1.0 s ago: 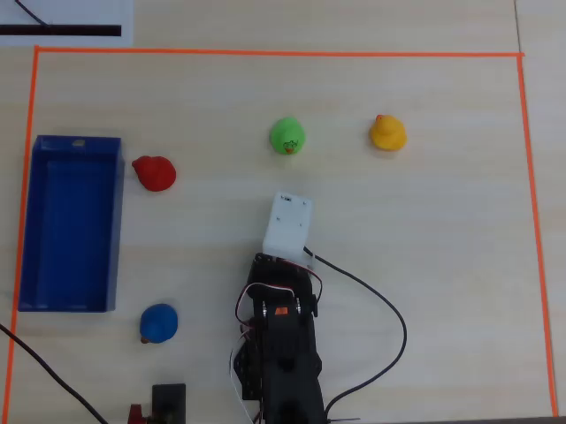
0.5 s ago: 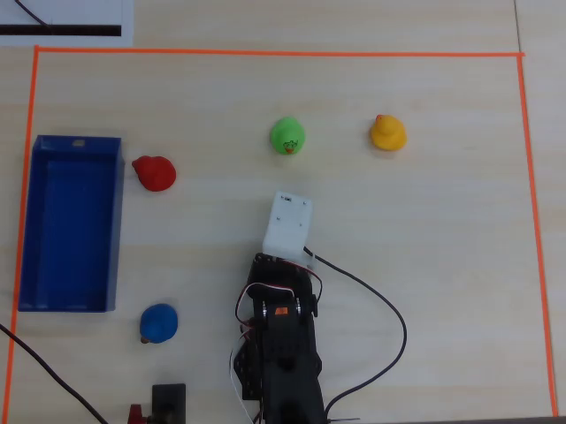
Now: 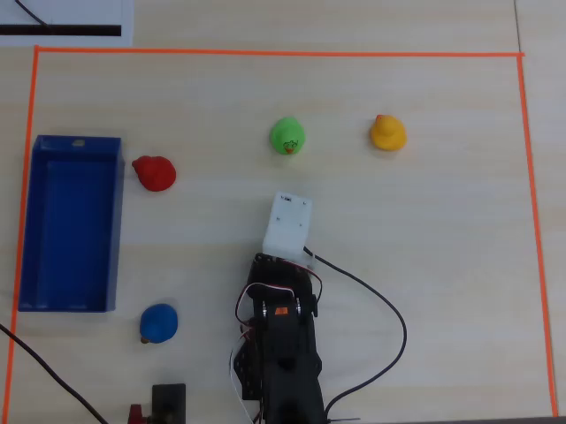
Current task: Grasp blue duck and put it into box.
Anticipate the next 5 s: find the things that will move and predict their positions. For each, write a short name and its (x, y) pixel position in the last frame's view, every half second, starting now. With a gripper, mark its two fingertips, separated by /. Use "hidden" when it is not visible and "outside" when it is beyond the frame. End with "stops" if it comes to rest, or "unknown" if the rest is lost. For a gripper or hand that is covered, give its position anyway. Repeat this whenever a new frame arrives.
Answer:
blue rubber duck: (159, 323) (159, 323) (159, 323) (159, 323) (159, 323) (159, 323) hidden hidden hidden hidden (68, 269)
gripper: (276, 261)/(272, 260) (276, 261)/(272, 260) (285, 259)/(266, 253) (220, 270)/(176, 270) (163, 320)/(121, 342) (167, 318)/(128, 337) (178, 319)/(169, 322) (125, 207)/(115, 204) (57, 236)/(46, 235) (98, 205)/(45, 199) (202, 180)/(202, 179)

